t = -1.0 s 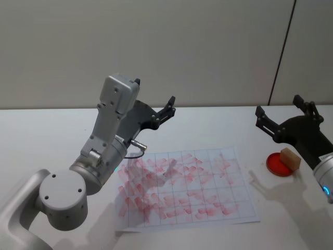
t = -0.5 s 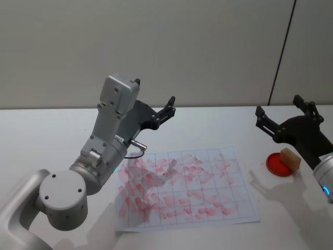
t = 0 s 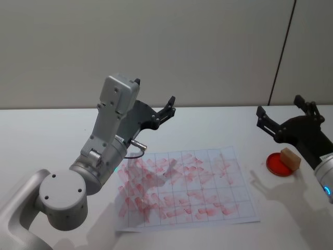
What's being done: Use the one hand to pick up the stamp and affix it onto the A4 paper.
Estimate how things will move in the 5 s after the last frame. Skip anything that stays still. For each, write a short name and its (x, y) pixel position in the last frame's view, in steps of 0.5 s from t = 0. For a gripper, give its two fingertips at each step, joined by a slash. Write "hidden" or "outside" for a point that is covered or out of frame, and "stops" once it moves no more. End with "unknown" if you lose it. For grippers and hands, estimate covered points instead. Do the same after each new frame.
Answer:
wooden block stamp: (290, 159) (290, 159) (290, 159) (290, 159) (290, 159) (288, 157) (286, 155) (283, 154) (281, 158) (281, 153) (279, 135)
robot's right gripper: (259, 112)/(294, 101) (278, 117)/(312, 107) (283, 132)/(316, 122) (279, 148)/(308, 138) (282, 155)/(299, 149) (285, 154)/(292, 152) (281, 147)/(288, 145) (277, 153)/(284, 150) (275, 160)/(281, 157) (275, 161)/(281, 159) (274, 132)/(281, 129)

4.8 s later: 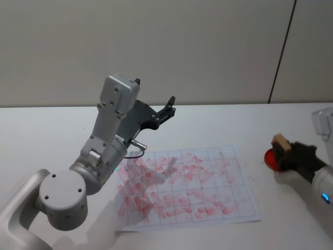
wooden block stamp: (281, 145) (275, 119) (243, 137) (235, 151) (227, 164) (222, 172) (224, 166) (243, 139) (280, 118) (288, 124) (288, 134)
robot's right gripper: (275, 148)/(282, 145) (267, 121)/(274, 119) (236, 140)/(243, 138) (220, 163)/(226, 160) (217, 175)/(223, 172) (216, 180)/(222, 177) (217, 178)/(223, 175) (229, 142)/(236, 138) (273, 122)/(280, 119) (286, 127)/(292, 125) (280, 138)/(286, 136)

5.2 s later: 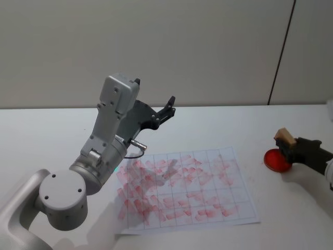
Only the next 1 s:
wooden block stamp: (285, 139) (279, 152) (279, 153)
robot's right gripper: (278, 143)/(284, 141) (271, 151)/(286, 145) (270, 138)/(297, 127)

